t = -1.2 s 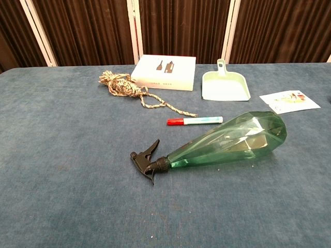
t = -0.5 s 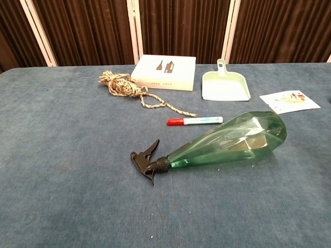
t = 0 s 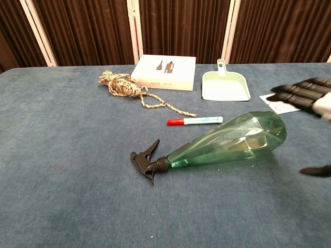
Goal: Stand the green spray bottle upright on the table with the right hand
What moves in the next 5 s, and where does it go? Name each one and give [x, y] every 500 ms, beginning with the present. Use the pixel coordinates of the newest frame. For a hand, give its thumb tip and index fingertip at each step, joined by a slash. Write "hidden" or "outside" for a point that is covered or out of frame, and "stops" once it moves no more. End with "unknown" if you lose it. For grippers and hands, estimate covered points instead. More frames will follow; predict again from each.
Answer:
green spray bottle: [222, 144] [222, 144] [222, 144] [222, 144] [222, 144] [215, 137] [204, 104] [215, 53] [247, 42] [257, 64] [261, 85]
white and black robot hand: [300, 171]/[267, 99] [260, 184]/[223, 121] [221, 190]/[182, 136] [212, 181]/[173, 135] [210, 172]/[180, 139] [206, 158]/[185, 133] [201, 125]/[183, 93] [215, 59]/[209, 30] [247, 20]/[254, 7] [261, 46]/[265, 26] [261, 76]/[266, 53]

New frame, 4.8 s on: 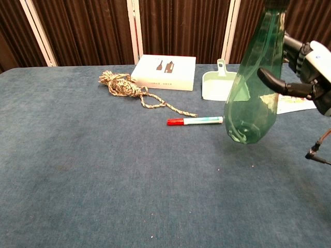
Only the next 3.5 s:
green spray bottle: [258, 79] [265, 93] [272, 98] [274, 100] stops
white and black robot hand: [259, 71]/[264, 47] [266, 84]/[269, 62] [274, 91]/[273, 68] [277, 95]/[271, 71] [273, 109]/[280, 74] [277, 108]/[292, 61] [297, 111]/[300, 45] outside

